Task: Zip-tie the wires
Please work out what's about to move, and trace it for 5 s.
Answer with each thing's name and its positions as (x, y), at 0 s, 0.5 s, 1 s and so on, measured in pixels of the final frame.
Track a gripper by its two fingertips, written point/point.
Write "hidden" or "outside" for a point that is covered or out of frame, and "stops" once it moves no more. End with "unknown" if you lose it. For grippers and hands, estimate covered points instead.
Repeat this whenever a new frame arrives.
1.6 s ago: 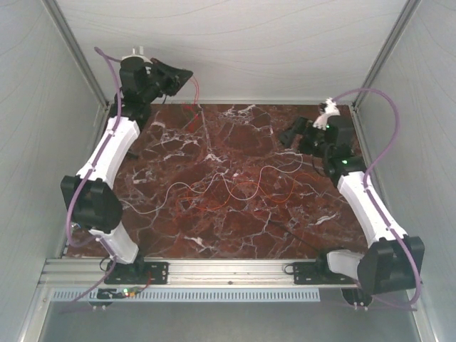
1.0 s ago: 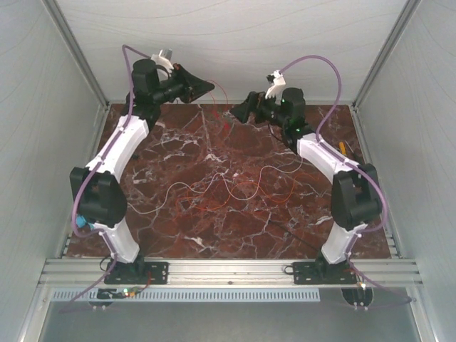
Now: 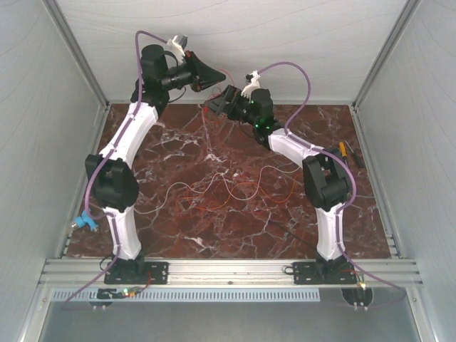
red wire: (217, 103) (219, 90) (221, 77) (209, 73) (203, 82) (203, 84) (210, 78) (217, 71) (156, 78) (157, 65) (186, 82)
green wire: (213, 101) (222, 106) (230, 110) (229, 110) (224, 118) (224, 119) (237, 119) (250, 119) (253, 131) stops
robot's left gripper: (226, 76)/(226, 76) (229, 62)/(229, 62) (220, 39)/(220, 39) (186, 11)/(186, 11) (185, 15)/(185, 15) (187, 19)/(187, 19) (189, 21)/(189, 21) (176, 16)/(176, 16) (136, 6)/(136, 6) (144, 15)/(144, 15) (166, 22)/(166, 22)
robot's right gripper: (206, 102)/(219, 106) (216, 107)/(224, 111) (227, 114)/(236, 119) (232, 120)/(242, 127) (229, 127)/(242, 133) (228, 128)/(240, 127) (227, 121)/(227, 121) (257, 124)/(257, 124) (269, 136)/(269, 136) (253, 120)/(270, 126) (258, 121)/(280, 124)

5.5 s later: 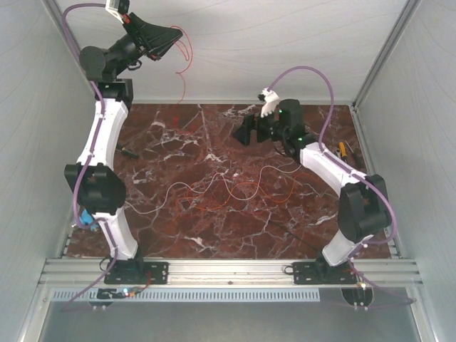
red wire: (182, 80) (216, 89) (221, 97) (229, 107) (237, 116) (240, 141) (240, 164) (237, 181) (235, 189) stops
robot's left gripper: (181, 31)/(181, 31) (191, 27)/(191, 27) (192, 20)/(192, 20) (186, 21)/(186, 21) (194, 91)/(194, 91) (186, 142)/(186, 142) (180, 167)/(180, 167) (177, 187)/(177, 187) (177, 196)/(177, 196) (184, 195)/(184, 195) (181, 197)/(186, 192)
robot's right gripper: (233, 134)/(249, 127) (214, 121)/(230, 109) (201, 138)/(201, 138) (215, 135)/(215, 135) (269, 145)/(269, 145) (284, 170)/(284, 170) (287, 185)/(287, 185) (283, 197)/(283, 197) (280, 200)/(282, 199) (274, 194)/(282, 193) (277, 190)/(286, 189)

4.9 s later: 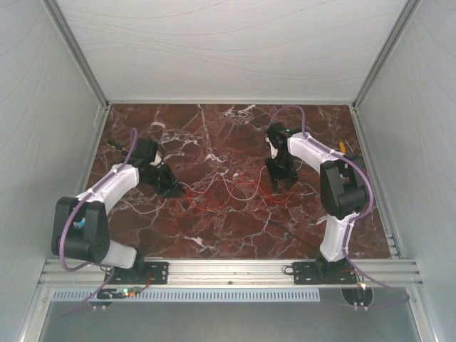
green wire: (251, 134) (251, 134) (251, 134) (251, 134) (251, 134) (251, 134) (250, 134) (250, 133) (246, 113) (241, 102) (236, 102)
robot's left gripper: (182, 195)/(185, 193) (171, 192)/(186, 180) (142, 167)/(162, 151) (141, 172)/(161, 157) (155, 175)/(174, 163) (160, 173)/(179, 161) (164, 172)/(182, 159) (166, 170)/(183, 159) (169, 165)/(186, 153) (175, 152)/(190, 142) (193, 124)/(209, 124)
robot's right gripper: (277, 191)/(285, 189) (277, 178)/(290, 177) (285, 125)/(306, 134) (265, 116)/(280, 130) (236, 122)/(247, 130) (236, 128)/(245, 133) (239, 132)/(240, 132) (238, 127)/(238, 127) (240, 95)/(240, 95) (238, 81)/(238, 81) (233, 78)/(233, 78)

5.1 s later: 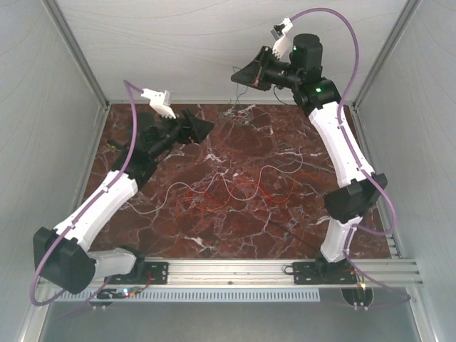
green wire: (235, 102) (237, 103) (237, 103) (234, 123) (230, 143) (236, 155) (245, 151) (252, 148) (256, 147) (268, 157) (264, 168)
robot's left gripper: (197, 121)/(212, 123) (210, 112)/(224, 115) (220, 113)/(231, 117) (228, 107)/(228, 107) (200, 93)/(200, 93) (211, 148)/(211, 148) (230, 157)/(230, 157) (230, 149)/(230, 149) (218, 144)/(218, 144) (229, 160)/(229, 160) (225, 167)/(225, 167)
robot's right gripper: (232, 79)/(232, 79) (234, 78)/(234, 78) (233, 78)/(233, 78) (236, 81)/(236, 81) (250, 126)/(250, 126) (269, 173)/(269, 173) (305, 164)/(305, 164) (273, 158)/(273, 158) (285, 137)/(285, 137) (318, 151)/(318, 151) (305, 154)/(305, 154)

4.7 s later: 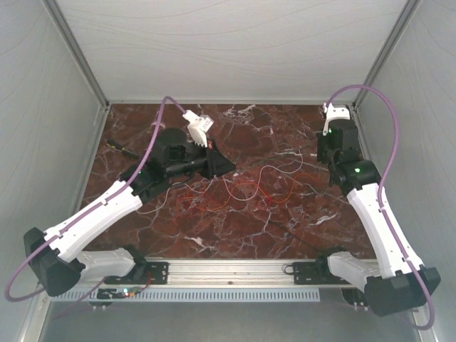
green wire: (274, 164) (255, 171) (236, 178) (230, 181) (228, 182) stops
robot's left gripper: (235, 165)/(235, 165) (214, 174)/(214, 174) (203, 180)/(203, 180) (189, 175)/(189, 175) (180, 177)/(180, 177) (178, 182)/(181, 180) (159, 190)/(181, 178) (172, 185)/(194, 179) (188, 183)/(207, 185) (188, 183)/(205, 189) (186, 186)/(203, 193)
robot's right gripper: (324, 147)/(324, 147) (285, 169)/(285, 169) (263, 179)/(265, 178) (246, 186)/(256, 183) (245, 183)/(256, 181) (252, 178)/(263, 178) (260, 177)/(273, 178) (270, 183)/(285, 187) (277, 204)/(292, 209) (273, 227)/(287, 227) (274, 228)/(285, 225)

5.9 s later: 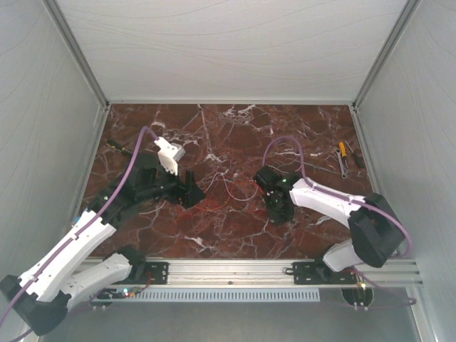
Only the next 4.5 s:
black zip tie: (293, 234) (278, 210) (260, 187) (252, 182) (252, 182) (248, 175) (240, 159) (237, 143) (235, 137) (233, 133)
robot's left gripper: (188, 186)/(205, 193) (198, 167)/(214, 177) (232, 163)/(248, 177) (244, 169)/(251, 177) (251, 176)/(257, 182) (255, 181)/(255, 181) (247, 155)/(247, 155) (247, 138)/(247, 138) (246, 132)/(246, 132) (244, 123)/(244, 123)
robot's right gripper: (276, 224)/(276, 224) (273, 190)/(273, 190) (266, 170)/(266, 170) (268, 166)/(268, 166) (268, 168)/(268, 168) (263, 161)/(272, 173) (285, 132)/(295, 140) (259, 113)/(262, 112) (256, 107)/(256, 106) (244, 106)/(244, 106)

